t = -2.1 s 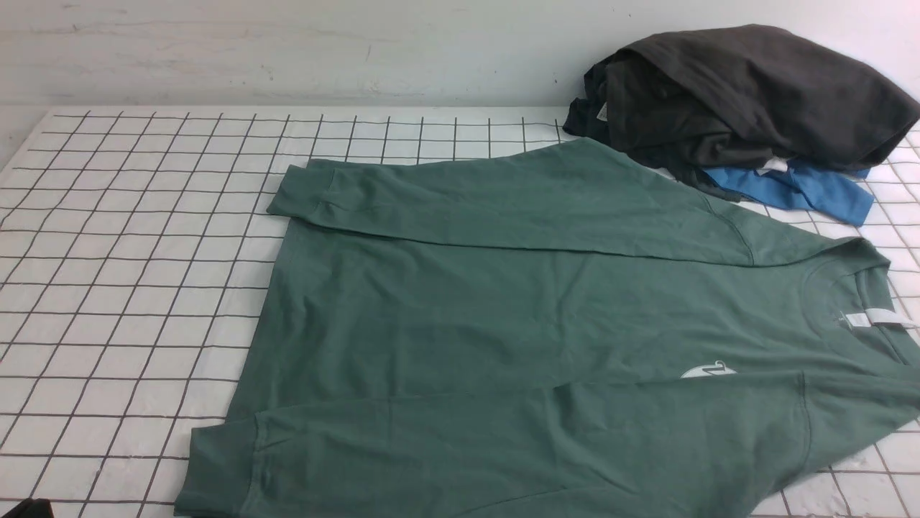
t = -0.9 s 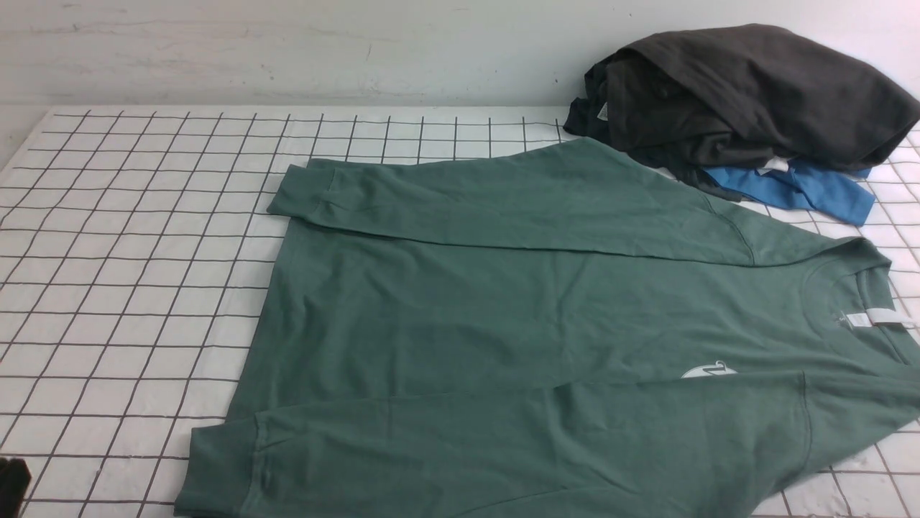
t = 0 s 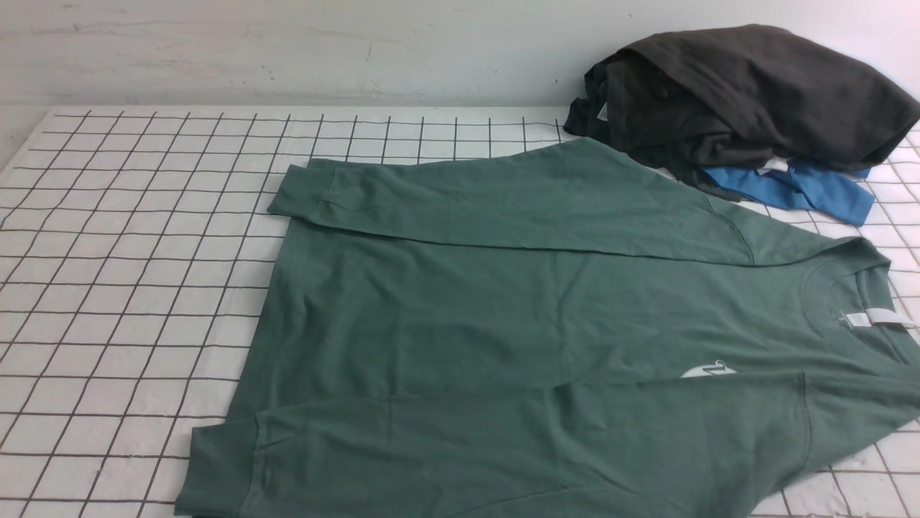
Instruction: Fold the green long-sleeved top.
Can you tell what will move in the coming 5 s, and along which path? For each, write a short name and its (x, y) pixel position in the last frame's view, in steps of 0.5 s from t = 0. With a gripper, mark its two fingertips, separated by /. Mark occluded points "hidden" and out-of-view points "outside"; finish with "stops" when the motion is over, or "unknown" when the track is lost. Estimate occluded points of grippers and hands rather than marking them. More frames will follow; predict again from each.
robot's left gripper: outside (197, 435)/(233, 436) (206, 437)/(233, 438) (257, 287)/(261, 287) (274, 252)/(290, 254) (264, 264)/(296, 268) (264, 270)/(296, 275) (264, 270)/(296, 275) (263, 272)/(295, 276) (263, 274)/(294, 279) (286, 289)/(317, 294)
robot's right gripper: outside (856, 407)/(857, 406) (819, 389)/(820, 388) (816, 389)/(816, 389) (816, 389)/(816, 389) (726, 353)/(755, 343) (707, 368)/(720, 362) (753, 348)/(753, 348) (754, 373)/(794, 364) (797, 345)/(797, 345) (768, 382)/(809, 379)

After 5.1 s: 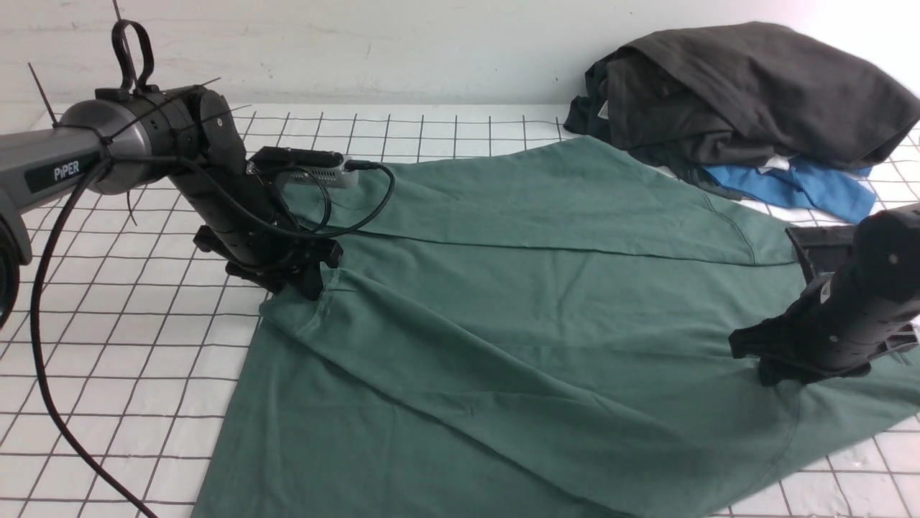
robot's left gripper: (294, 288)/(321, 292) (316, 288)/(319, 289) (309, 286)/(313, 286) (290, 186)/(335, 190) (275, 204)/(313, 204) (295, 180)/(295, 180) (275, 187)/(287, 189) (280, 194)/(304, 198) (286, 108)/(287, 108) (275, 302)/(277, 302) (269, 196)/(272, 196)
robot's right gripper: (770, 380)/(803, 378) (823, 342)/(825, 342) (843, 342)/(848, 342) (820, 348)/(854, 347) (797, 354)/(831, 354) (798, 356)/(826, 354) (811, 332)/(840, 329) (804, 328)/(832, 326) (806, 326)/(834, 324) (795, 312)/(822, 309) (759, 317)/(787, 315)

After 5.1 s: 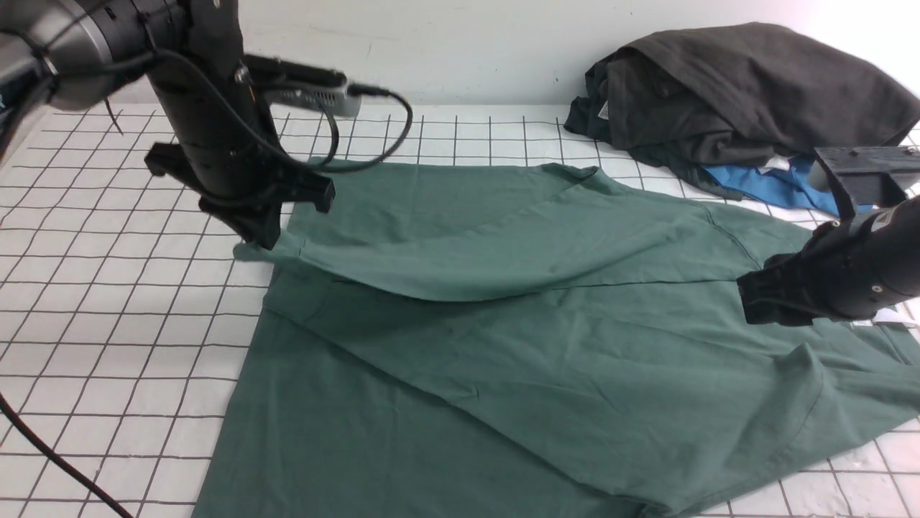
green long-sleeved top: (533, 353) (533, 353) (533, 353) (533, 353) (533, 352) (533, 351) (533, 351) (533, 351) (535, 349) (544, 339) (549, 332)
robot's left gripper: (265, 245)/(269, 246) (285, 251)/(290, 252) (286, 251)/(290, 252) (272, 261)/(292, 267) (254, 224)/(300, 237) (354, 199)/(370, 210) (223, 470)/outside (235, 510)/outside (247, 506)/(247, 508) (205, 450)/(205, 450) (202, 438)/(202, 438)
robot's right gripper: (752, 310)/(783, 307) (730, 252)/(771, 243) (750, 262)/(752, 261) (788, 249)/(793, 248) (704, 199)/(723, 196) (611, 181)/(611, 181) (661, 69)/(666, 68) (590, 6)/(596, 4) (632, 22)/(638, 19) (730, 288)/(734, 277) (850, 490)/(843, 431)

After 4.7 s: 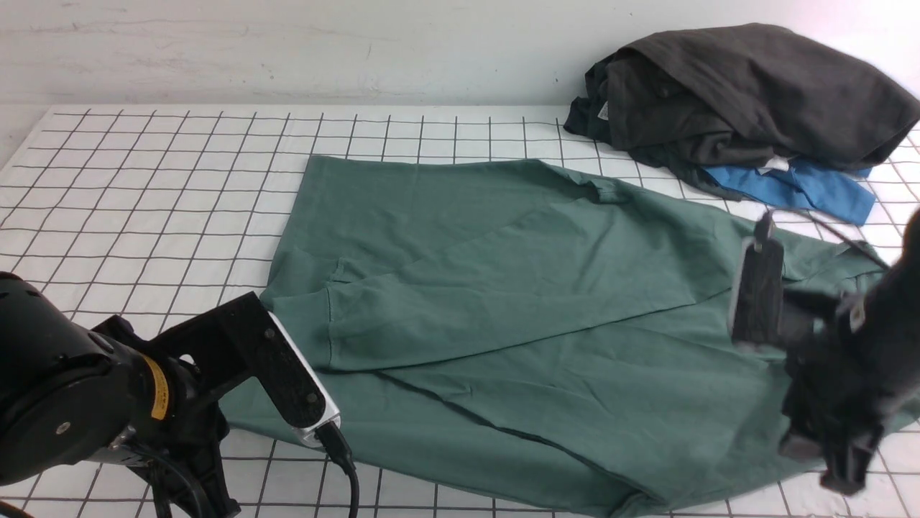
green long-sleeved top: (549, 332) (549, 332) (548, 331) (547, 332) (545, 332) (544, 332) (543, 331) (545, 300) (535, 240) (530, 224) (548, 235)
robot's left gripper: (207, 434)/(207, 435) (201, 437)/(201, 437) (195, 426)/(195, 427) (197, 430)/(197, 430) (194, 429)/(195, 429) (198, 424)/(199, 425) (200, 424)/(200, 424) (206, 375)/(207, 375) (213, 90)/(213, 90) (228, 104)/(266, 114) (314, 128)/(331, 133)
robot's right gripper: (792, 449)/(794, 415) (837, 463)/(838, 417) outside/(888, 484) outside/(914, 498) outside (855, 490)/(867, 459) (828, 465)/(844, 422) (843, 385)/(843, 384) (813, 163)/(814, 163) (750, 176)/(764, 172) (589, 228)/(590, 228)

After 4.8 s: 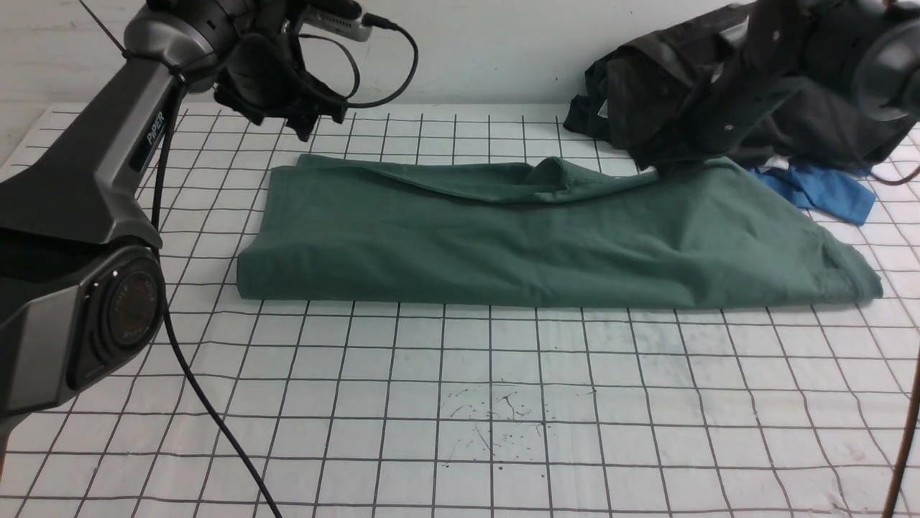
green long-sleeved top: (549, 236) (547, 234) (546, 233) (546, 233) (544, 234) (586, 235) (572, 240) (542, 246) (523, 250) stops
robot's left gripper: (275, 118)/(312, 131) (337, 108)/(337, 108) (198, 37)/(198, 37) (55, 396)/(55, 396) (99, 427)/(99, 427) (121, 422)/(121, 422) (140, 427)/(141, 427) (142, 428)/(142, 428) (143, 425)/(143, 425) (154, 394)/(154, 394) (297, 244)/(297, 244)
robot's right gripper: (650, 176)/(659, 171) (601, 175)/(601, 175) (700, 128)/(713, 129) (813, 238)/(843, 237) (838, 305)/(887, 315) (893, 261)/(897, 261) (776, 72)/(780, 71) (413, 192)/(420, 190) (399, 165)/(425, 156) (381, 225)/(381, 224) (559, 123)/(559, 123)

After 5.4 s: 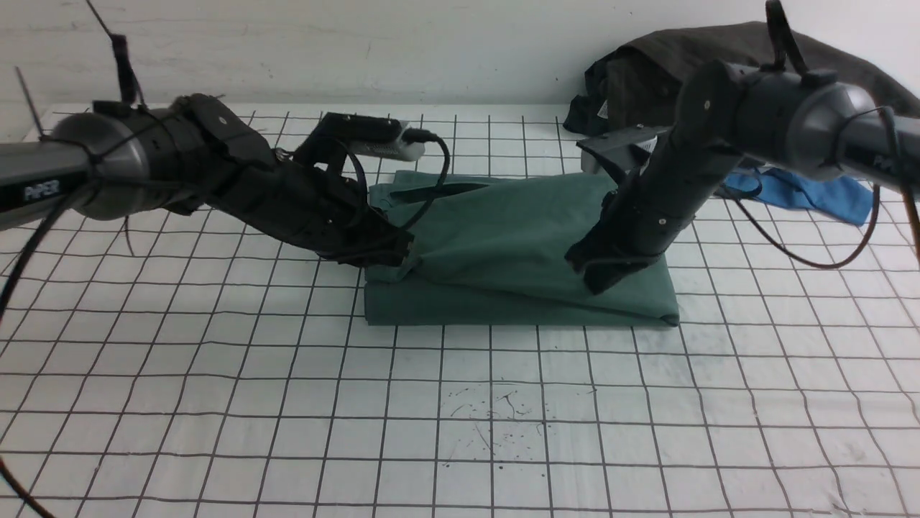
robot's left gripper: (405, 256)/(405, 256) (383, 207)/(383, 207) (430, 215)/(430, 215) (317, 82)/(317, 82) outside (25, 348)/(25, 348) outside outside stops
robot's right gripper: (592, 284)/(593, 284) (669, 215)/(669, 215) (614, 206)/(614, 206) (698, 20)/(698, 20) outside outside (918, 389)/(919, 389) outside outside stops

